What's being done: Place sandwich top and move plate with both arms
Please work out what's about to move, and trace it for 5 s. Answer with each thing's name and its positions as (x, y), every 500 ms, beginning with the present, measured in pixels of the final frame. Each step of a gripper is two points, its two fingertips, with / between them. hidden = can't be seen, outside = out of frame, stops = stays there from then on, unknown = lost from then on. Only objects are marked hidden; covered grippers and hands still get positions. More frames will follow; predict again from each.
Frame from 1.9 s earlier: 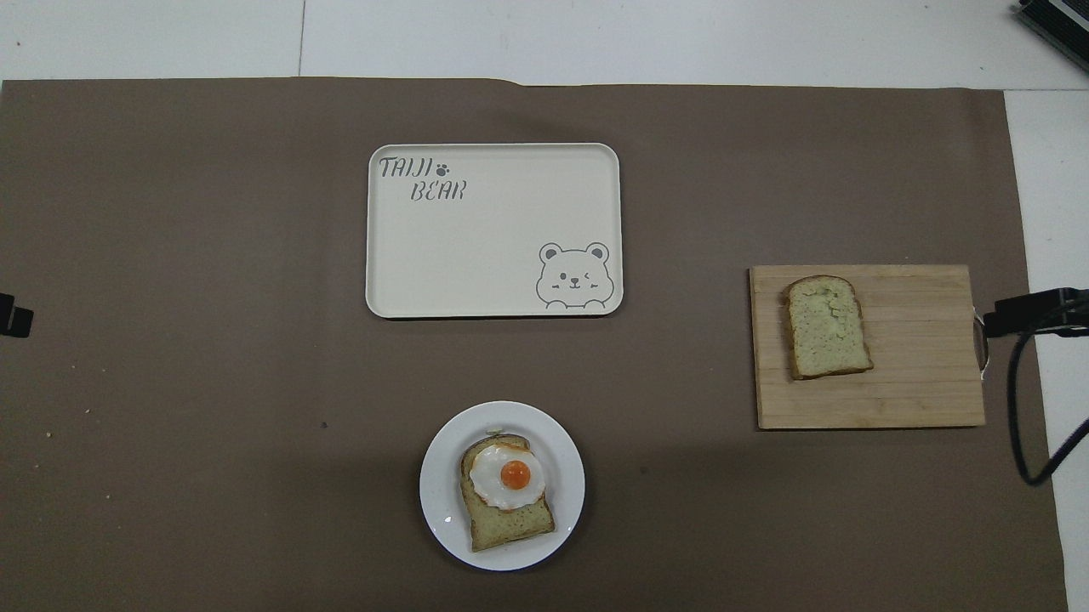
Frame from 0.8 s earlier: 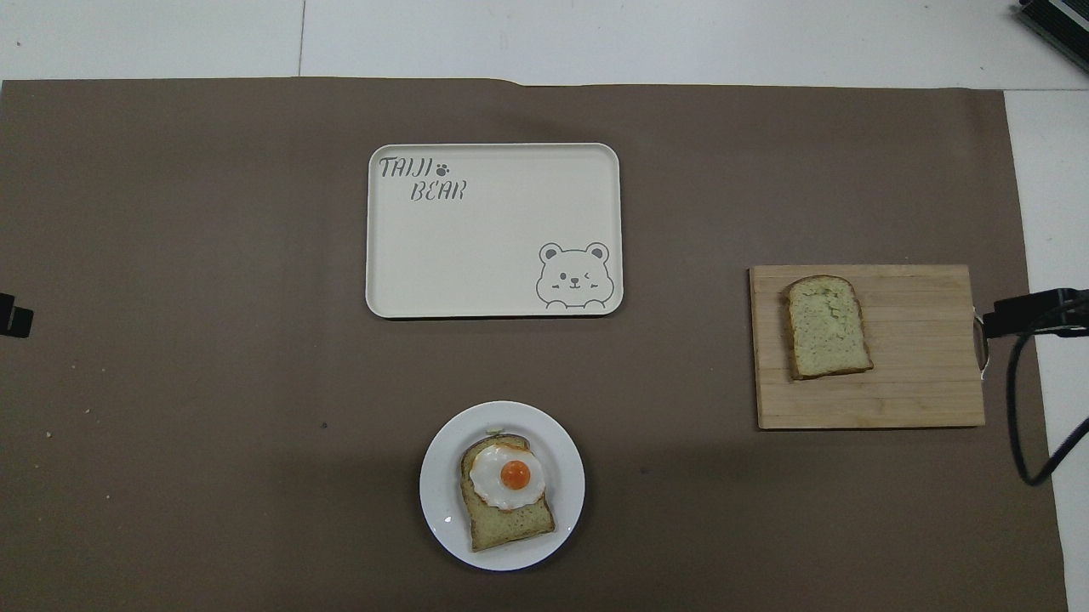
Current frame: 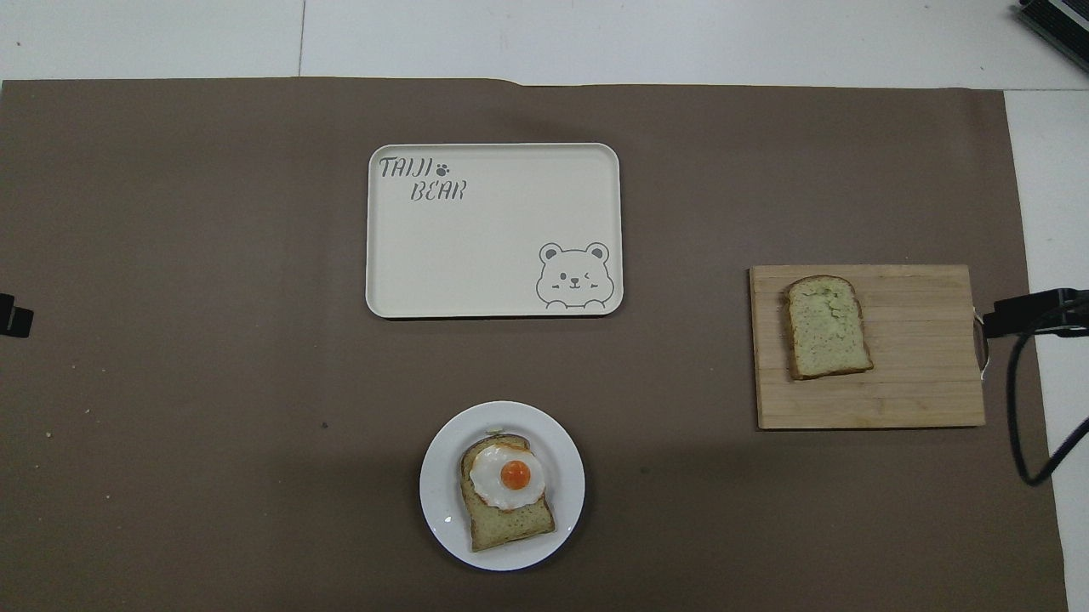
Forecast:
right gripper: (985, 321)/(985, 328) (985, 314)/(985, 320) (965, 279)/(965, 286) (915, 240)/(917, 247) (865, 238)/(870, 244) (838, 265)/(846, 271) (828, 280)/(837, 287) (826, 283)/(834, 290) (826, 283)/(832, 288) (832, 281)/(834, 286) (850, 283)/(852, 287)

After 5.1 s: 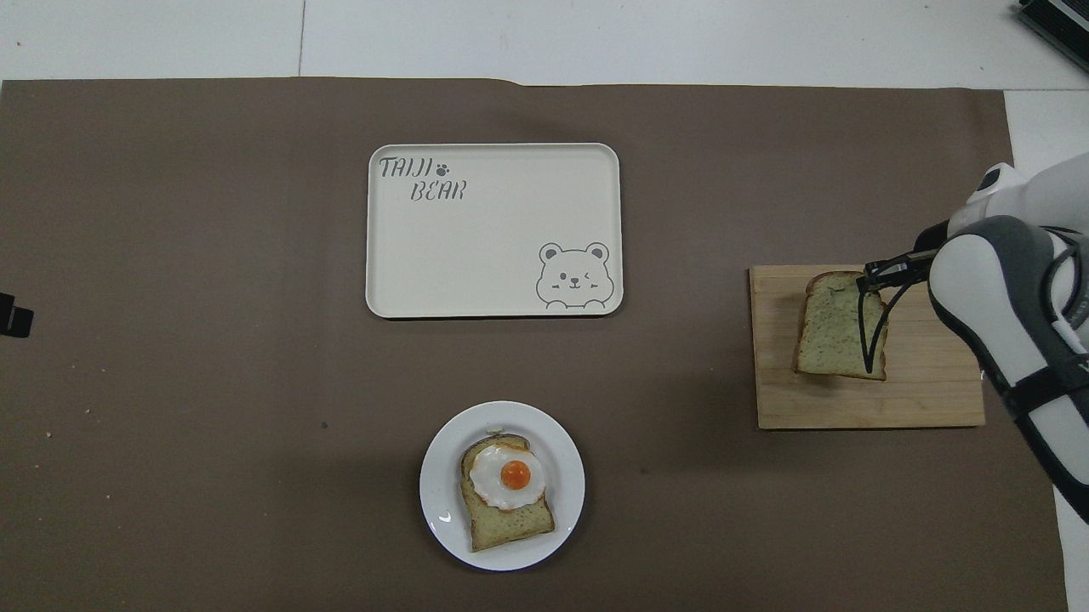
plain bread slice: (842, 326) (861, 334) (863, 373) (803, 394) (711, 410) (634, 421) (507, 447) (487, 460) (488, 468) (491, 475) (492, 477)
right gripper: (858, 284)/(859, 287) (876, 288)/(878, 292) (873, 320)/(875, 324) (804, 338)/(806, 341) (715, 352)/(717, 356) (639, 362)/(641, 365) (501, 390)/(503, 393) (478, 405)/(480, 408) (477, 417)/(479, 420) (480, 421)/(483, 426) (493, 409)/(498, 416)

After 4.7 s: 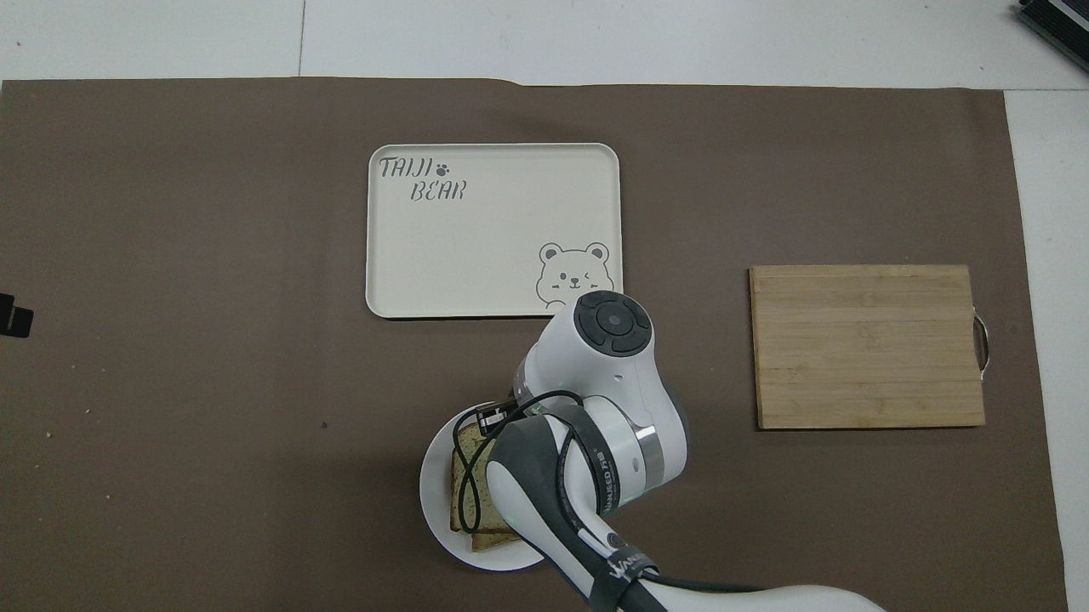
left gripper: (31, 323)/(27, 326) (31, 323)/(27, 326) (31, 323)/(27, 326) (31, 323)/(27, 326) (31, 323)/(27, 326) (36, 323)/(32, 326) (38, 323)/(34, 326) (47, 323)/(43, 326) (100, 318)/(96, 322) (268, 381)/(265, 384) (362, 431)/(359, 434)
right gripper: (480, 422)/(485, 428) (504, 399)/(509, 406) (532, 376)/(537, 383) (622, 343)/(625, 349) (748, 291)/(749, 298) (869, 250)/(871, 257) (875, 252)/(877, 259) (991, 277)/(991, 283) (991, 301)/(991, 308) (977, 313)/(978, 320) (973, 318)/(974, 325)

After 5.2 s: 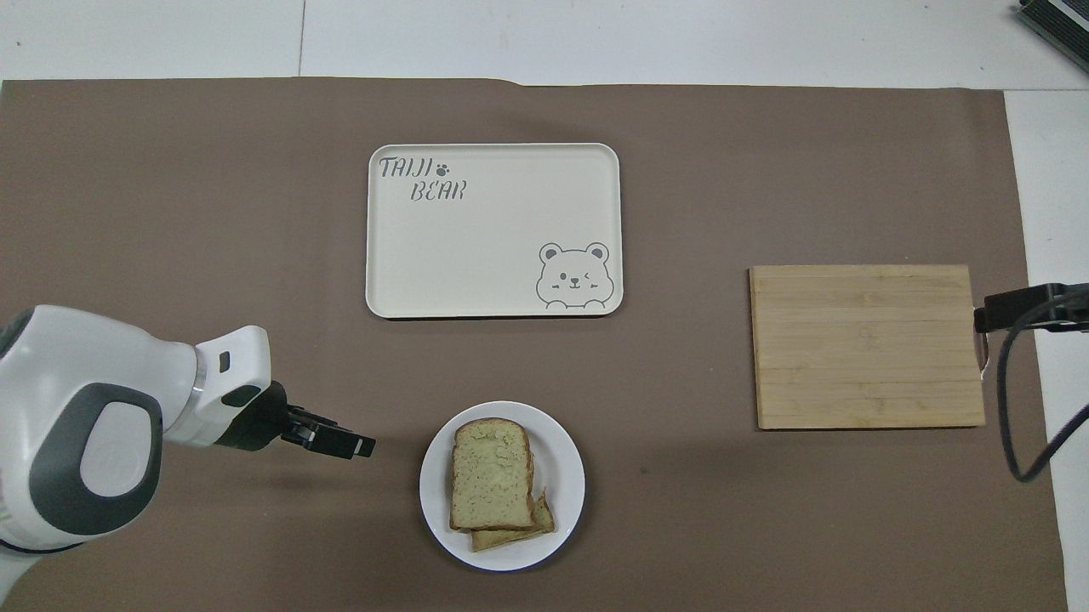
plain bread slice: (492, 476) (492, 476) (492, 476) (492, 476) (492, 476) (502, 478) (490, 436) (465, 315) (456, 227) (482, 213) (477, 214)
round white plate: (502, 486) (502, 486) (502, 486) (502, 486) (502, 486) (512, 485) (496, 446) (473, 324) (461, 236) (489, 221) (488, 221)
bread slice with fried egg: (507, 493) (507, 493) (507, 493) (507, 493) (507, 493) (517, 493) (503, 455) (481, 335) (470, 248) (494, 232) (493, 230)
left gripper: (373, 447)/(369, 449) (417, 472)/(411, 475) (439, 495)/(427, 498) (443, 497)/(431, 500) (447, 503)/(440, 505) (449, 500)/(446, 502) (432, 464)/(428, 465) (410, 351)/(406, 353) (405, 265)/(401, 267) (433, 247)/(429, 249) (437, 238)/(425, 241)

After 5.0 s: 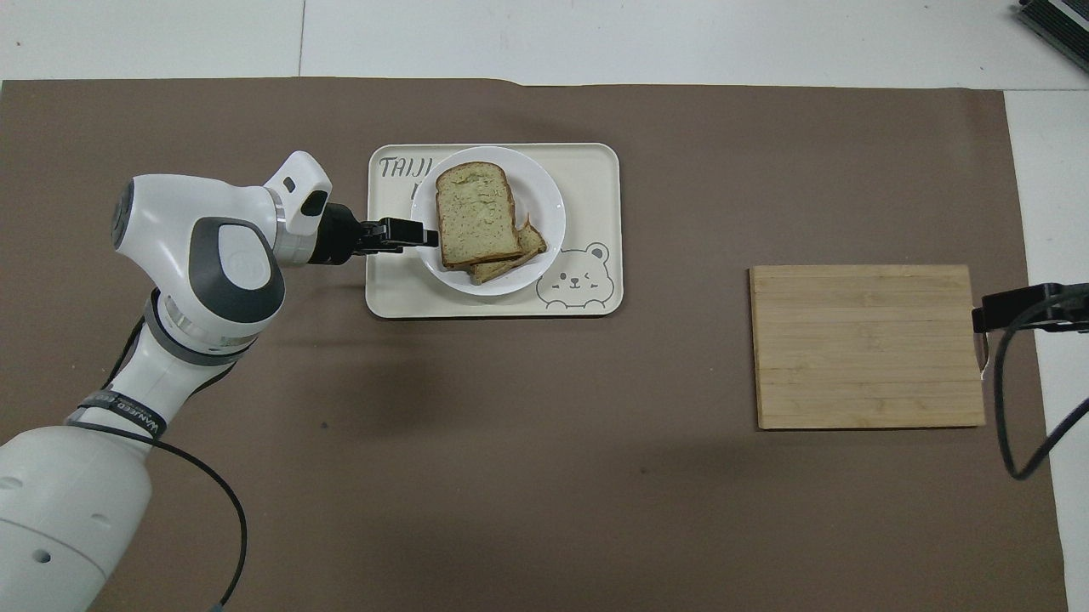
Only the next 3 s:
left gripper: (437, 238)/(425, 241) (339, 229)/(334, 231) (165, 256)/(161, 259) (78, 279)/(73, 281) (20, 299)/(15, 303) (6, 295)/(1, 300) (4, 293)/(0, 298)

